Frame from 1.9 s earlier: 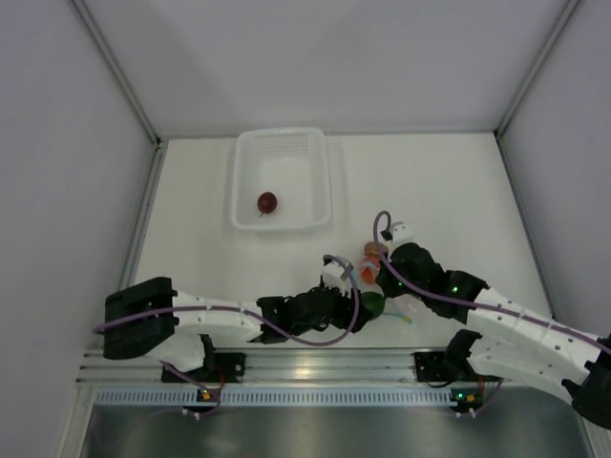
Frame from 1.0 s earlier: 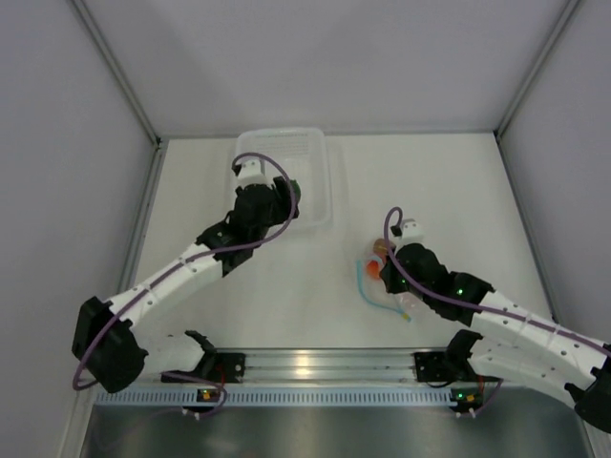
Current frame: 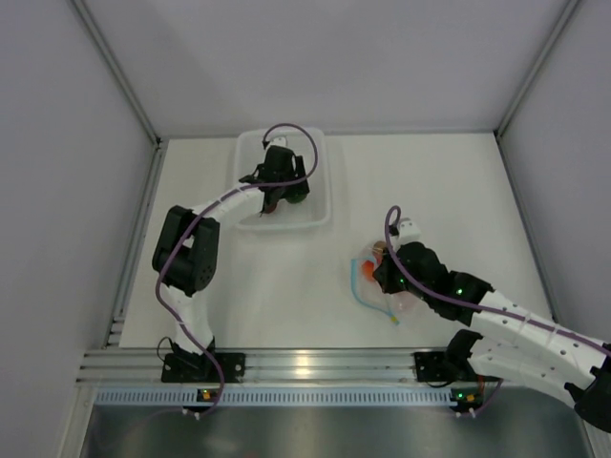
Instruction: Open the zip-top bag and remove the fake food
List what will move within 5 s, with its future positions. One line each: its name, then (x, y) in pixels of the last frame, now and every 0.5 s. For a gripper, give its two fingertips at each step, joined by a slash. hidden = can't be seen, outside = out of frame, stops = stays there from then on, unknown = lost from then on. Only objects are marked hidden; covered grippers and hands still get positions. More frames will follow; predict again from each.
clear zip-top bag with blue seal: (384, 282) (383, 282) (370, 284) (371, 285) (372, 288) (379, 290) (378, 285) (372, 290) (362, 294) (362, 289) (365, 286)
orange peach: (371, 271) (370, 272) (358, 273) (358, 270) (362, 275) (368, 276) (370, 272) (364, 281) (356, 304) (359, 301) hidden
brownish-orange round fruit: (382, 251) (381, 252) (369, 258) hidden hidden (382, 270) (385, 271) hidden hidden hidden hidden
red apple: hidden hidden (386, 287) (374, 292) (376, 297) (385, 300) (383, 296) (379, 304) (365, 304) stops
robot's left gripper: (281, 191)/(305, 186) (280, 179)/(308, 173) (318, 222)/(344, 228) (352, 273)/(360, 280) (351, 273)/(359, 277) (345, 266)/(352, 269) (336, 264)/(341, 265) (327, 259)/(332, 260) (347, 274)/(357, 278) (353, 280)/(363, 284) (344, 271)/(357, 276)
robot's right gripper: (374, 273)/(375, 273) (373, 273)/(374, 273) (367, 270)/(368, 270) (365, 267)/(366, 267) (367, 271)/(367, 271) (378, 275)/(379, 275) (397, 269)/(398, 269) (370, 278)/(370, 278) (357, 278)/(357, 278) (368, 266)/(369, 266) (373, 266)/(373, 266)

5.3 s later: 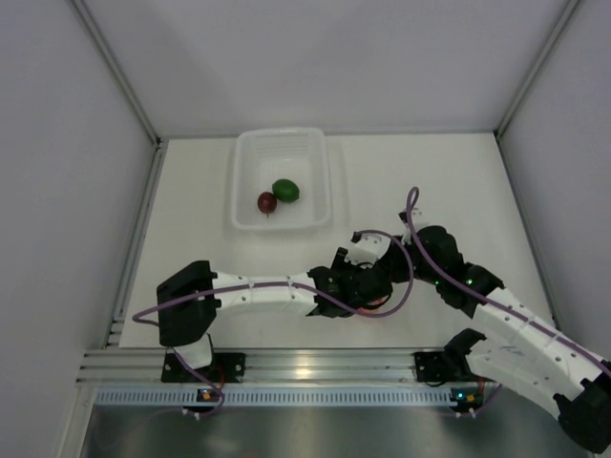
orange peach: hidden hidden hidden hidden hidden (373, 291) (369, 291) (363, 291) (354, 280) (331, 255) hidden
robot's left gripper: (340, 270)/(356, 276) (331, 270)/(353, 279) (332, 270)/(353, 277) (337, 269)/(357, 275) (347, 278)/(366, 285) (348, 275)/(367, 284) (346, 269)/(365, 279) (341, 268)/(361, 276) (340, 265)/(360, 273) (320, 252)/(341, 257) (277, 209)/(297, 206)

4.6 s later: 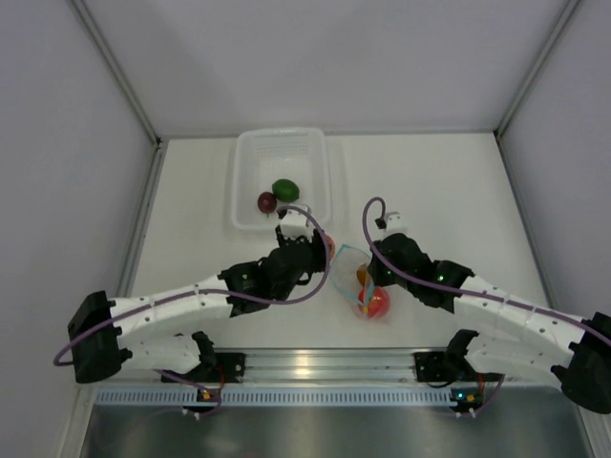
clear zip-top bag with blue seal: (363, 281) (362, 281) (362, 281) (362, 281) (367, 283) (383, 289) (395, 290) (401, 286) (376, 279) (351, 279) (352, 278)
orange peach: (324, 247) hidden (289, 202) (284, 213) (287, 210) stops
brownish-orange round fruit: (366, 275) (367, 275) (367, 275) (367, 275) (371, 275) (383, 279) (391, 277) (405, 271) (380, 268) (353, 269) (351, 275)
red apple: (374, 302) (374, 302) (374, 302) (374, 302) (377, 302) (389, 304) (397, 305) (407, 300) (377, 294) (348, 294) (345, 300)
robot's left gripper: (308, 242)/(329, 244) (275, 203)/(295, 200) (275, 196)/(294, 193) (277, 190)/(308, 186) (334, 222)/(363, 229) (365, 268)/(387, 278) (381, 280)/(386, 281) (367, 271)/(367, 271) (334, 263)/(334, 263) (301, 250)/(301, 250) (337, 262)/(337, 262)
robot's right gripper: (369, 268)/(369, 268) (369, 267)/(369, 267) (369, 267)/(369, 267) (370, 267)/(370, 267) (376, 267)/(377, 267) (391, 272)/(391, 271) (395, 273)/(396, 273) (408, 269)/(409, 269) (391, 266)/(391, 266) (358, 274)/(358, 274) (368, 272)/(369, 272)

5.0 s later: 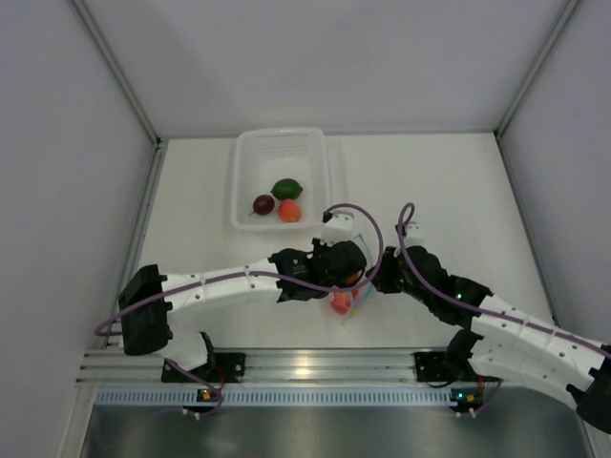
red apple: (345, 300) (348, 300) (349, 298) (351, 298) (350, 298) (350, 300) (351, 301) (353, 304) (355, 302) (357, 297) (357, 295)
robot's left gripper: (336, 263)/(336, 263) (366, 258)/(366, 259) (361, 259)/(362, 259) (358, 264)/(362, 265) (352, 262)/(367, 264) (347, 262)/(367, 267) (347, 268)/(364, 272) (349, 272)/(367, 276) (357, 270)/(374, 275) (352, 256)/(370, 260) (354, 250)/(372, 252)
robot's right gripper: (367, 272)/(368, 272) (372, 272)/(373, 272) (378, 277)/(379, 277) (386, 278)/(387, 278) (387, 278)/(388, 278) (387, 278)/(388, 278) (388, 279)/(388, 279) (385, 277)/(385, 277) (377, 273)/(378, 273) (373, 264)/(373, 264) (375, 262)/(376, 262)

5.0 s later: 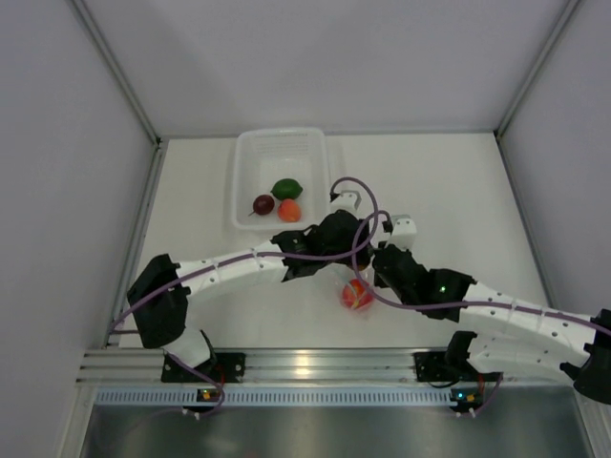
clear zip-top bag with blue seal: (359, 277) (360, 274) (361, 272) (360, 273) (360, 273) (360, 273) (364, 274) (366, 275) (368, 278) (373, 281) (379, 282)
brownish-orange round fruit: hidden (326, 239) (289, 204) (266, 178) stops
red apple: (357, 295) (360, 293) (364, 291) (364, 292) (363, 293) (363, 293) (364, 294) (365, 295) (366, 298) (371, 298) (379, 297)
robot's left gripper: (354, 250)/(372, 252) (334, 244)/(351, 245) (272, 195)/(289, 189) (254, 176)/(269, 169) (251, 170)/(279, 161) (280, 182)/(309, 175) (351, 252)/(361, 255) (363, 267)/(369, 267) (368, 275)/(375, 276) (354, 289)/(375, 293) (353, 292)/(380, 300)
robot's right gripper: (375, 262)/(376, 262) (377, 261)/(378, 260) (378, 260)/(379, 259) (376, 261)/(376, 260) (375, 262)/(376, 262) (376, 261)/(377, 261) (381, 263)/(382, 263) (383, 265)/(384, 265) (384, 266)/(385, 266) (391, 266)/(392, 266) (391, 268)/(391, 268)

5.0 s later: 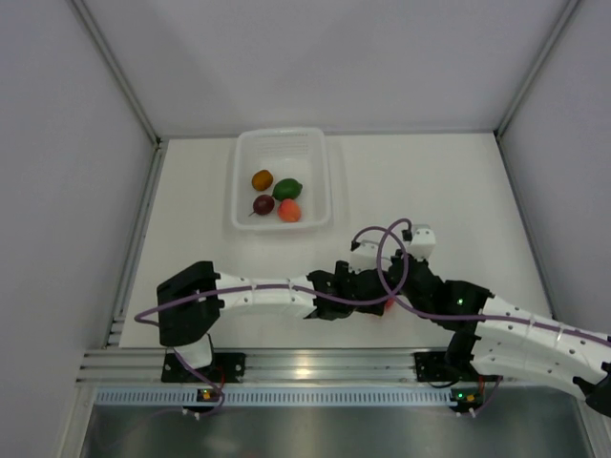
clear zip-top bag with blue seal: (379, 282) (385, 283) (391, 283) (396, 282) (399, 281) (400, 281) (395, 279) (392, 274) (391, 270) (396, 268) (397, 264)
red apple: (380, 297) (384, 295) (391, 295) hidden hidden hidden (393, 282) (391, 285) (391, 282) (365, 250) (322, 208)
robot's left gripper: (353, 293)/(381, 300) (360, 286)/(386, 295) (368, 285)/(395, 298) (372, 285)/(400, 300) (374, 276)/(401, 293) (380, 277)/(405, 292) (374, 280)/(398, 295) (367, 280)/(390, 296) (379, 283)/(401, 303) (349, 253)/(376, 266) (287, 200)/(315, 197)
robot's right gripper: (390, 268)/(391, 268) (390, 268)/(391, 268) (400, 271)/(400, 270) (410, 277)/(411, 277) (411, 281)/(412, 281) (414, 278)/(415, 278) (404, 272)/(405, 272) (395, 264)/(396, 264) (390, 254)/(390, 254) (397, 255)/(397, 255) (401, 253)/(402, 253)

